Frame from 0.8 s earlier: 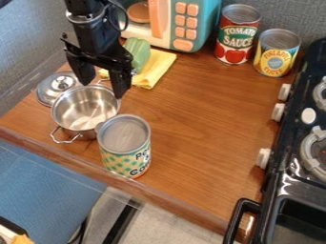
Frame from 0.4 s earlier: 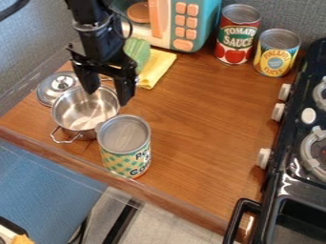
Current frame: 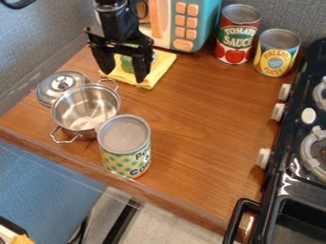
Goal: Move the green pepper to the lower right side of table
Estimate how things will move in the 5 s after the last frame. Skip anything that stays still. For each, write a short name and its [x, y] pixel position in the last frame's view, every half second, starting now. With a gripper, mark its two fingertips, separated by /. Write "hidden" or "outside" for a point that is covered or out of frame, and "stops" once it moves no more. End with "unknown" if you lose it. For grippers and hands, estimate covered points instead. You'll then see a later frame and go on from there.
green pepper: [135, 55] [135, 55] [134, 55] [134, 58] [150, 68] [187, 89] [189, 123] [185, 160] [189, 172] [194, 179] [196, 179]
black robot gripper: [107, 73]/[140, 82] [114, 57]/[145, 62] [118, 51]/[148, 53] [119, 56]/[148, 58] [134, 65]/[164, 70] [169, 82]/[202, 94] [172, 115]/[205, 131] [170, 149]/[203, 170] [168, 155]/[203, 177] [165, 154]/[204, 177] [158, 133]/[199, 152]

